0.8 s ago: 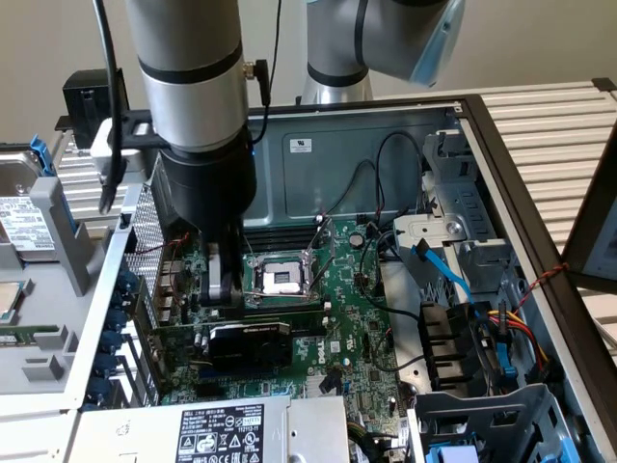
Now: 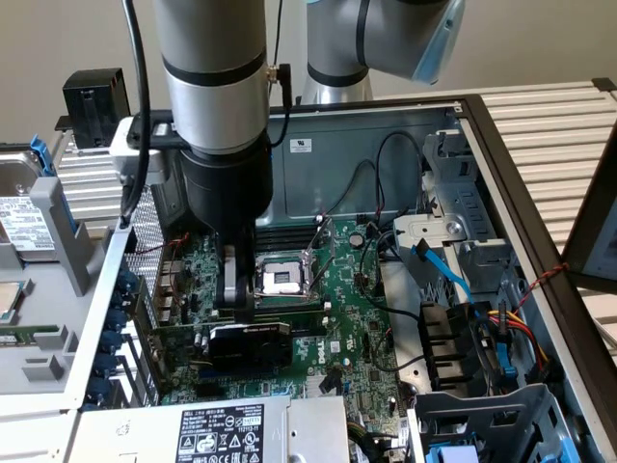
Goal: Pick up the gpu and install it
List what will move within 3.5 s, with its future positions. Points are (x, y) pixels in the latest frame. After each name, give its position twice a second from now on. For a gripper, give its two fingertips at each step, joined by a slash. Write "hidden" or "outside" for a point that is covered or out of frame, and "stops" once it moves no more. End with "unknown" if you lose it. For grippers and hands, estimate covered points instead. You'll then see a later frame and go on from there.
black robot gripper: (244, 322)/(245, 316) (243, 325)/(244, 319) (243, 327)/(244, 321) (242, 329)/(243, 324) (241, 328)/(242, 322) (237, 319)/(238, 313) (231, 310)/(232, 304) (226, 308)/(227, 302)

